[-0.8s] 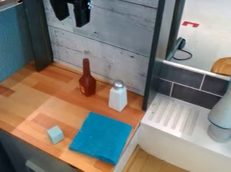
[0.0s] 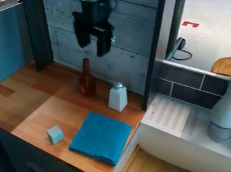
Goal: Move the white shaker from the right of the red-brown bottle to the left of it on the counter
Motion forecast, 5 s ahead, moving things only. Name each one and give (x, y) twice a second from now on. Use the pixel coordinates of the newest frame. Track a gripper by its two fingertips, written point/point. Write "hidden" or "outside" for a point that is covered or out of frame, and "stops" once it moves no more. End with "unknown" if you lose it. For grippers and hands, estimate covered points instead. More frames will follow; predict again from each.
white shaker with silver cap: (118, 97) (118, 97) (118, 97) (118, 97) (119, 97) (119, 99) (85, 62) (45, 40) (37, 51) (38, 66) (38, 81)
black robot gripper: (85, 46)/(102, 55) (94, 61)/(111, 71) (101, 73)/(117, 84) (106, 78)/(122, 89) (111, 82)/(122, 90) (111, 87)/(120, 93) (72, 49)/(81, 53) (29, 28)/(39, 30) (23, 39)/(34, 42) (24, 54)/(37, 58) (25, 68)/(41, 73)

